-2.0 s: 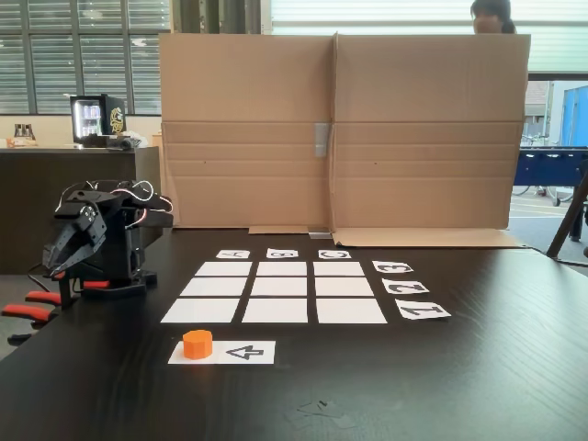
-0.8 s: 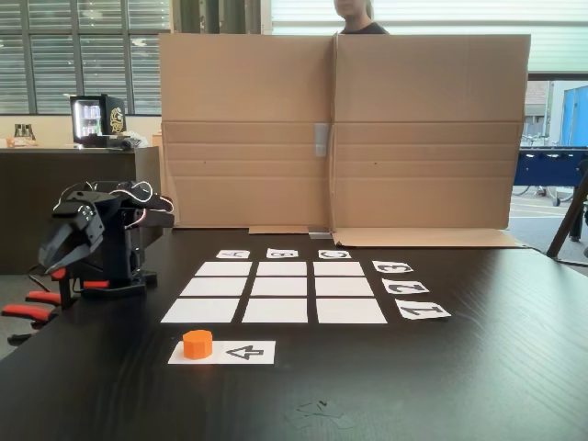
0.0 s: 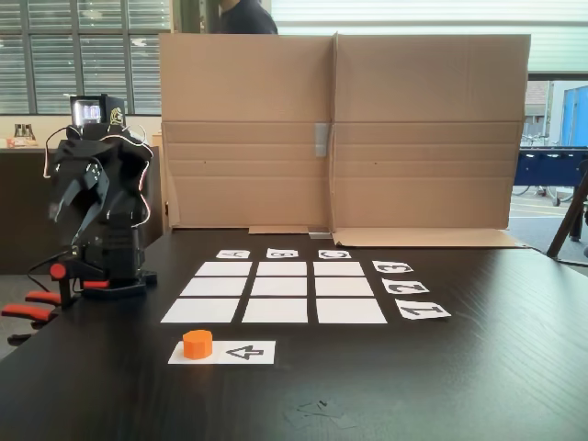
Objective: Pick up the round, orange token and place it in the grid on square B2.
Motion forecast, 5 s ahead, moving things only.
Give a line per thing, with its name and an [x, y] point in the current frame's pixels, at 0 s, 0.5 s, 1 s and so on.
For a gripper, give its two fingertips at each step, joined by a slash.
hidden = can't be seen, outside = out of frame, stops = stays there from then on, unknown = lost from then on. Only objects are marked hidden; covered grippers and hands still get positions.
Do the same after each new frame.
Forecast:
orange round token: [198, 345] [198, 345] [198, 345] [198, 345] [198, 345] [198, 345] [198, 345] [196, 345] [207, 307] [232, 248] [270, 206]
black robot gripper: [73, 244]/[52, 219] [98, 242]/[78, 192] [120, 268]/[119, 264] [140, 288]/[169, 272] [159, 307]/[219, 281] [175, 325]/[260, 291] [179, 338]/[264, 308] [180, 344]/[233, 335] [192, 308]/[224, 309] [216, 253]/[249, 248] [259, 214]/[284, 203]

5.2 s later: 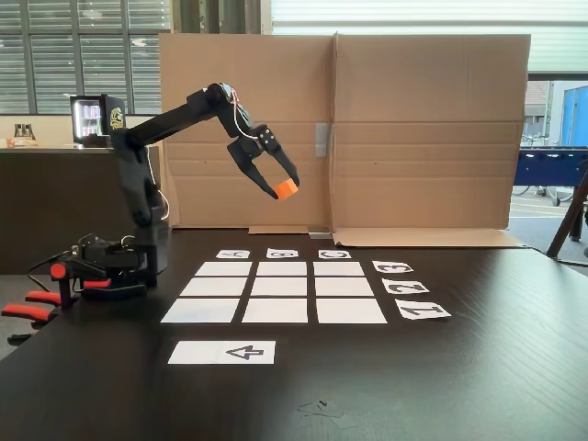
orange round token: [286, 189] [281, 228] [281, 258] [278, 274] [277, 280] stops
black robot gripper: [277, 198]/[298, 186] [272, 233]/[294, 228] [270, 262]/[294, 259] [267, 277]/[291, 275] [263, 278]/[295, 262] [259, 272]/[303, 231] [196, 261]/[225, 222] [97, 249]/[94, 228] [41, 267]/[38, 255] stops

